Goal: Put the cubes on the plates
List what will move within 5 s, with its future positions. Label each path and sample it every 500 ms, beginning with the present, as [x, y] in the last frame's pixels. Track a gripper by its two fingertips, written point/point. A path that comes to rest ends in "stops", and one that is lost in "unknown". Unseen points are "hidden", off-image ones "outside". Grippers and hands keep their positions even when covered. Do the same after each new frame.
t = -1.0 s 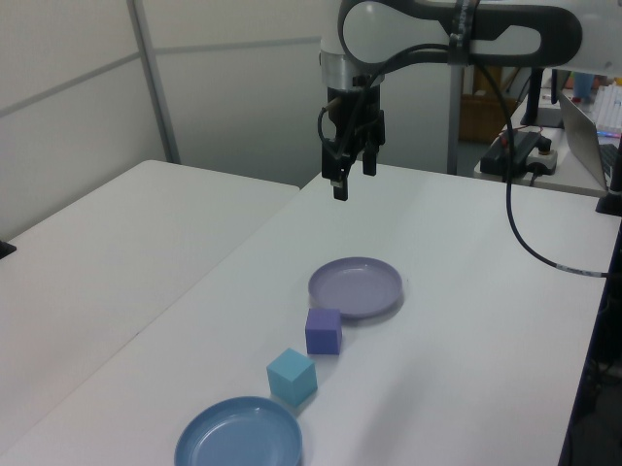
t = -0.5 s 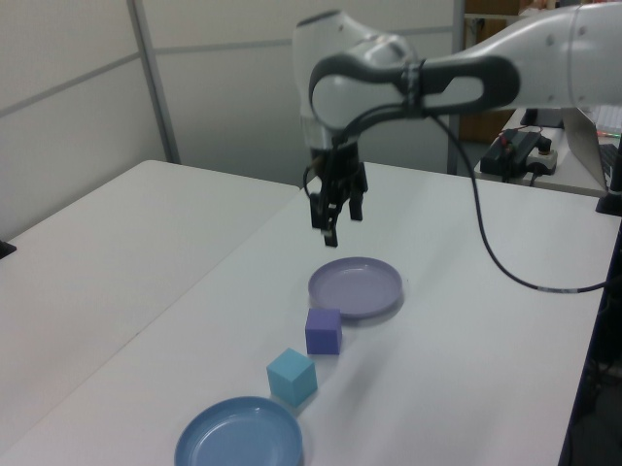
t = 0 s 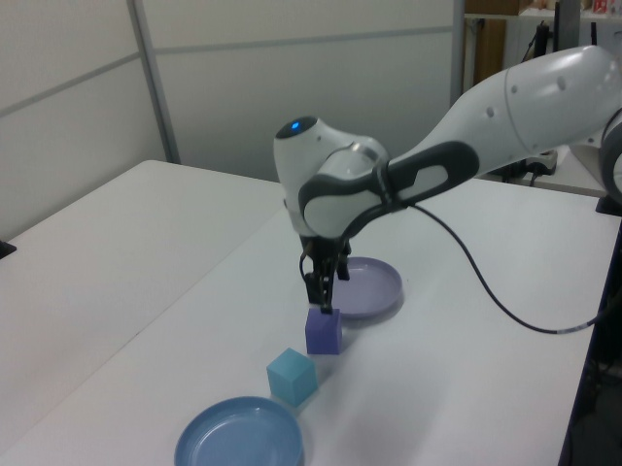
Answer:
purple cube: [324, 331] [324, 331] [322, 327] [330, 271] [351, 273] [351, 280] stops
gripper: [345, 280]/[329, 310] [330, 304]/[317, 337] [322, 313]/[310, 337] [332, 259]/[317, 277] [354, 256]/[336, 275] [344, 244]/[318, 267] [315, 322]/[287, 353] [315, 335]/[288, 368] [311, 341]/[285, 375] [305, 359]/[281, 389] [300, 340]/[282, 360]

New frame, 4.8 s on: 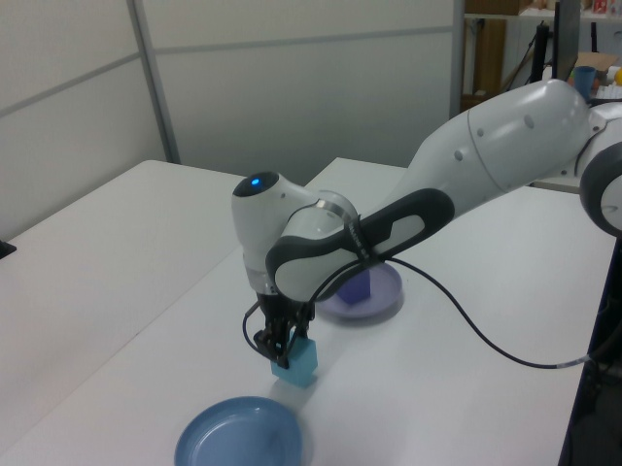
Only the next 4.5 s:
light blue cube: [294, 359] [269, 385] [261, 431] stops
gripper: [303, 347]/[285, 368] [281, 364]/[261, 386] [272, 401]/[250, 434] [296, 342]/[263, 382] [372, 234]/[343, 268] [388, 207]/[363, 237] [391, 185]/[368, 213] [388, 180]/[364, 207] [378, 178]/[350, 202] [378, 180]/[348, 203]

